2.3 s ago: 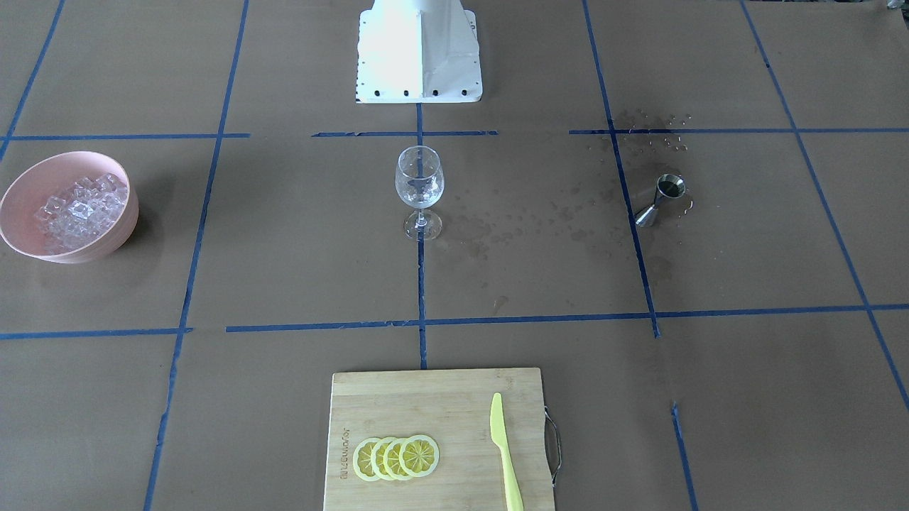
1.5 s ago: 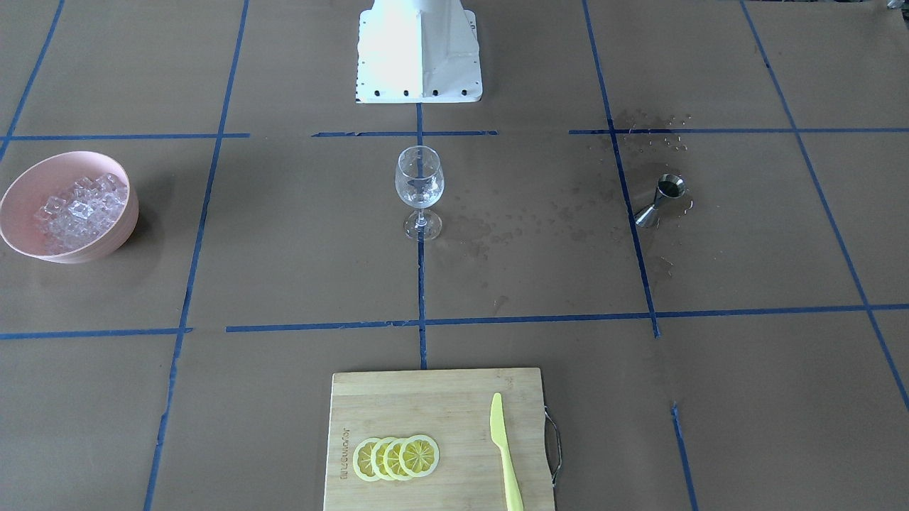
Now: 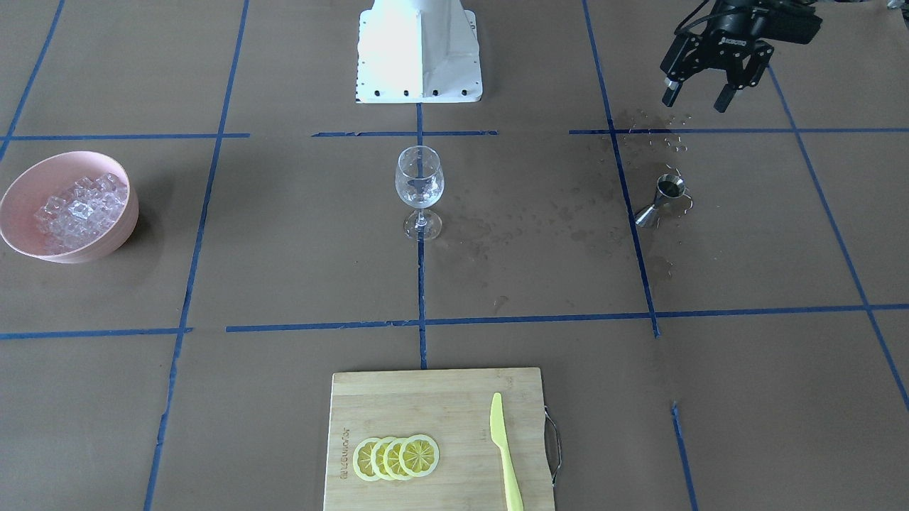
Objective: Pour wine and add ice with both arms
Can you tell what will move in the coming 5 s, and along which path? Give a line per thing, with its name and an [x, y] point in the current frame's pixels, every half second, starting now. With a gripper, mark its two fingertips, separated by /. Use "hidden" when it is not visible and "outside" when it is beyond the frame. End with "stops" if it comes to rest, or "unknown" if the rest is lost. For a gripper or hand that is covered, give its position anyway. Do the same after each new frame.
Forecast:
robot's left gripper: [719, 111]/[670, 106] [675, 115]/[631, 114] [684, 143]/[641, 146] [684, 171]/[641, 176] [677, 191]/[635, 197] [674, 198]/[632, 205] [680, 202]/[639, 209] [680, 206]/[645, 211] [679, 208]/[645, 214] [676, 211]/[645, 216] [667, 215]/[650, 218]

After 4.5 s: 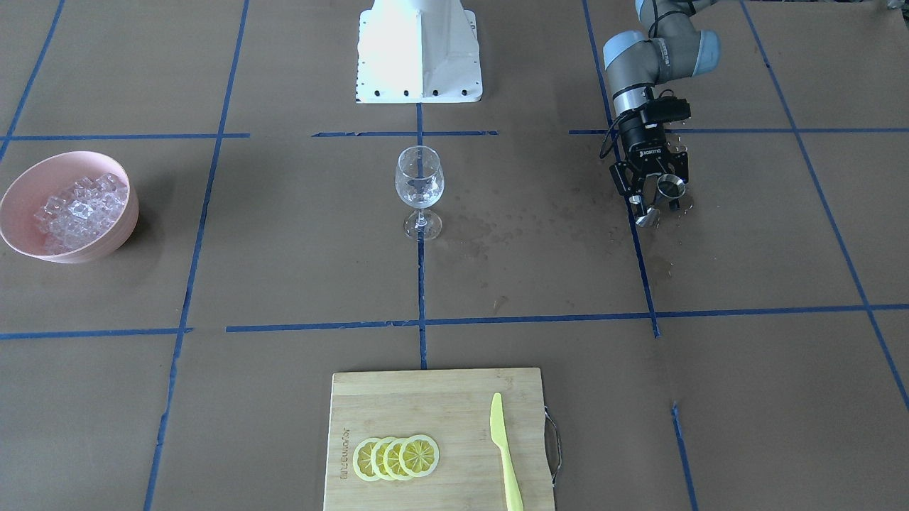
steel jigger: [660, 200] [660, 200] [660, 198] [659, 191] [650, 192] [623, 189] [587, 181] [551, 173] [531, 165] [514, 158] [497, 156]
robot's left gripper: [675, 211]/[645, 216] [666, 215]/[650, 218] [665, 217]/[655, 219] [663, 211]/[653, 212] [657, 212]/[646, 214] [629, 219]/[617, 221] [602, 212]/[588, 212] [554, 199]/[540, 197] [538, 188]/[523, 186] [523, 186]/[508, 184] [503, 188]/[489, 186]
robot's right gripper: outside outside outside outside outside outside outside outside [45, 201]/outside [69, 189]/[18, 183] [81, 181]/[32, 175]

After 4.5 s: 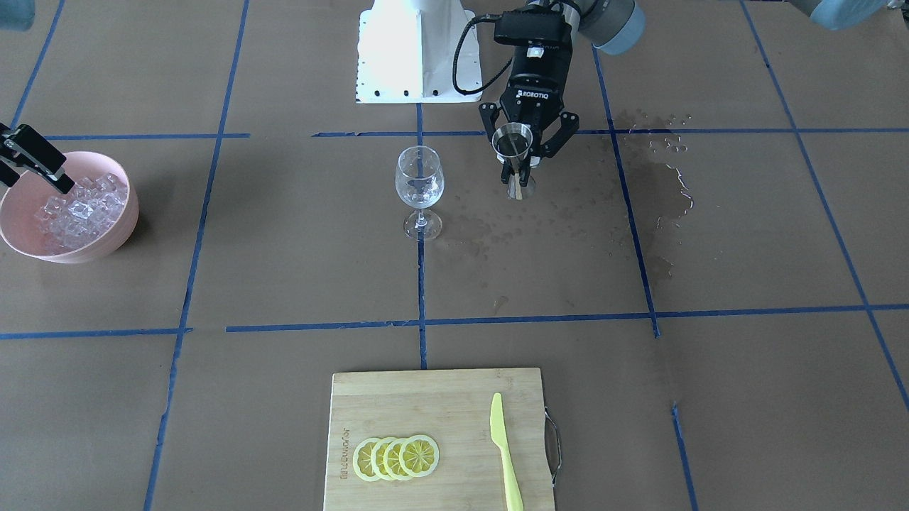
steel jigger: [513, 158] [497, 156] [481, 155] [465, 153] [466, 149] [467, 145] [466, 144] [465, 142] [466, 141] stops
robot's left gripper: [522, 187]/[507, 184] [502, 188]/[488, 186] [484, 187]/[472, 185] [471, 181]/[459, 178] [476, 176]/[465, 176] [477, 166]/[468, 168] [472, 164]/[465, 166] [470, 162]/[464, 165] [471, 158]/[468, 162] [475, 155]/[474, 161] [477, 155]/[476, 160]
robot's right gripper: [70, 189]/[19, 183] [82, 181]/[32, 175] [94, 179]/[47, 172] [97, 179]/[51, 172] stops

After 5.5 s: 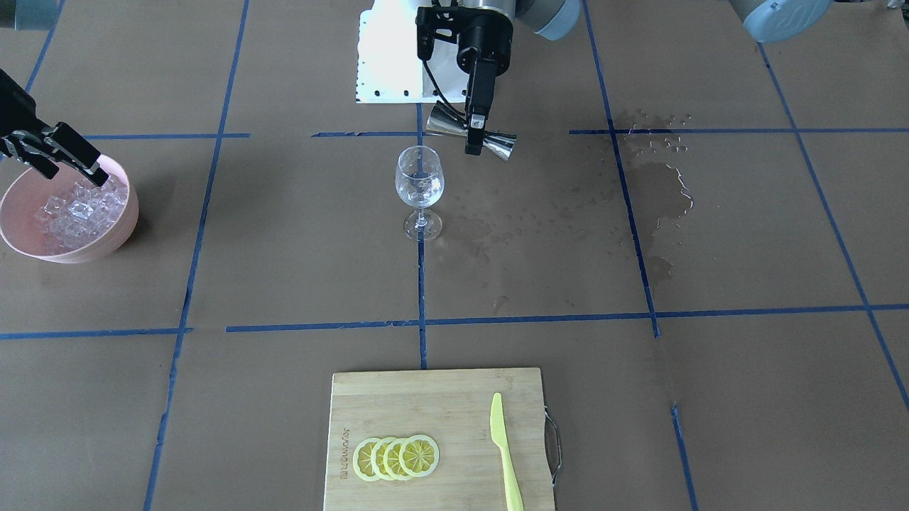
steel jigger: [469, 132] [475, 130] [501, 134] [563, 143] [627, 143] [659, 145] [672, 146] [684, 148] stops
robot's left gripper: [475, 149]/[474, 155] [476, 144]/[472, 150] [503, 153]/[497, 158] [572, 163]/[563, 167] [644, 165]/[632, 167] [664, 166]/[651, 165] [674, 167]/[661, 165] [688, 171]/[674, 169] stops
robot's right gripper: [104, 182]/[58, 175] [104, 182]/[58, 175] [105, 181]/[58, 175] [103, 182]/[57, 175] [98, 185]/[51, 177] [92, 189]/[44, 181] [79, 199]/[29, 190] [93, 204]/[41, 194] [98, 206]/[48, 196] [101, 208]/[52, 197] [99, 210]/[60, 201]

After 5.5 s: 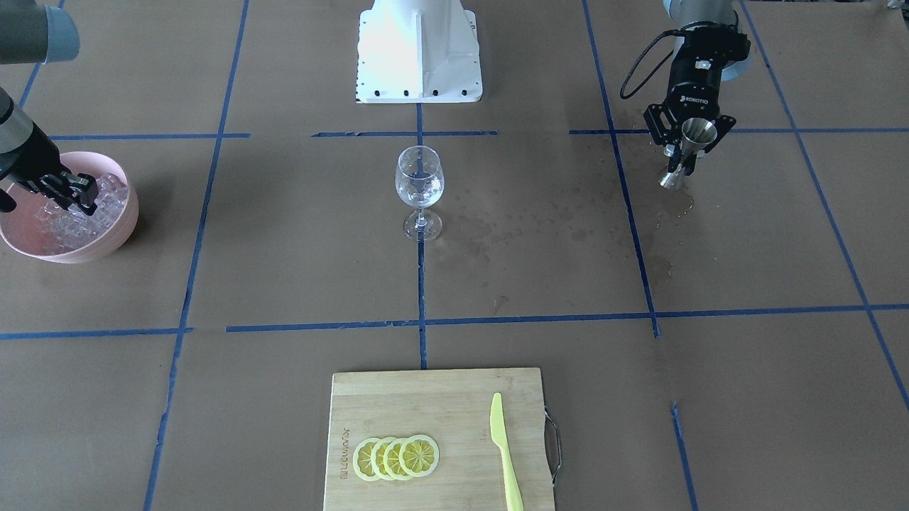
steel jigger: [689, 150] [689, 152] [687, 164] [683, 172] [678, 181] [672, 189] [668, 193] stops
clear ice cube: [80, 210] [80, 209] [80, 203] [78, 196] [82, 189] [86, 181] [88, 177] [88, 176] [89, 175] [92, 174] [96, 173]
robot's left gripper: [688, 174]/[675, 171] [687, 174]/[674, 172] [684, 187]/[672, 184] [680, 194]/[669, 191] [679, 205]/[668, 203] [667, 211]/[656, 209] [665, 213]/[655, 212] [667, 214]/[656, 212] [671, 214]/[654, 212] [679, 213]/[644, 208] [689, 204]/[643, 195]
robot's right gripper: [95, 211]/[69, 205] [92, 209]/[77, 206] [92, 200]/[78, 198] [89, 195]/[74, 193] [93, 189]/[78, 187] [99, 178]/[84, 178] [102, 174]/[86, 174] stops

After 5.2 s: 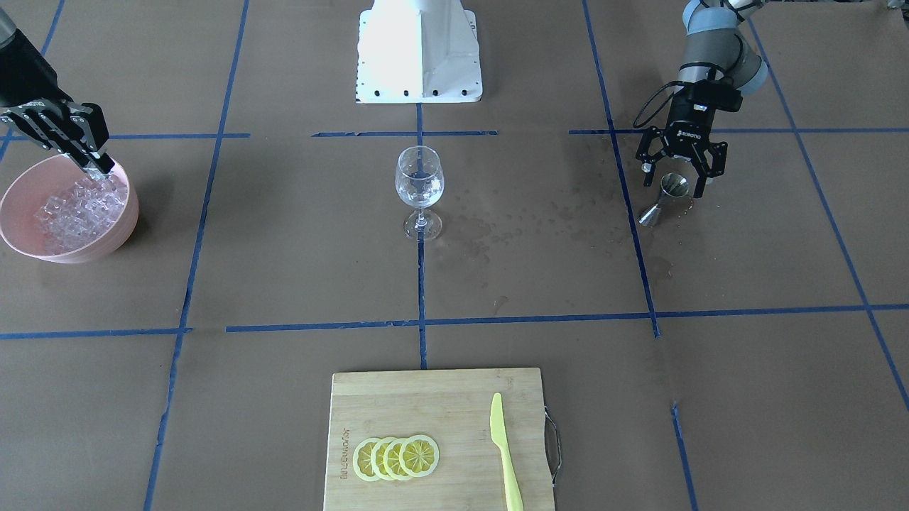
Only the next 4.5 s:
clear ice cube: [98, 173] [175, 164] [252, 154] [328, 145] [378, 142] [394, 144] [405, 146] [415, 153] [419, 187] [419, 190]
robot's left gripper: [695, 198]/[649, 187] [689, 188]/[644, 175] [692, 168]/[648, 152] [708, 160]/[665, 143] [730, 143]/[687, 123] [721, 122]/[680, 98] [714, 109]/[672, 85] [715, 106]/[672, 82] [719, 106]/[674, 82] [764, 135]/[709, 113]
robot's right gripper: [110, 170]/[96, 169] [151, 166]/[138, 166] [242, 144]/[230, 146] [337, 140]/[324, 143] [389, 137]/[374, 141] [421, 138]/[406, 141] [424, 141]/[410, 144] [425, 142]/[410, 145] [435, 134]/[389, 144] [416, 133]/[367, 143]

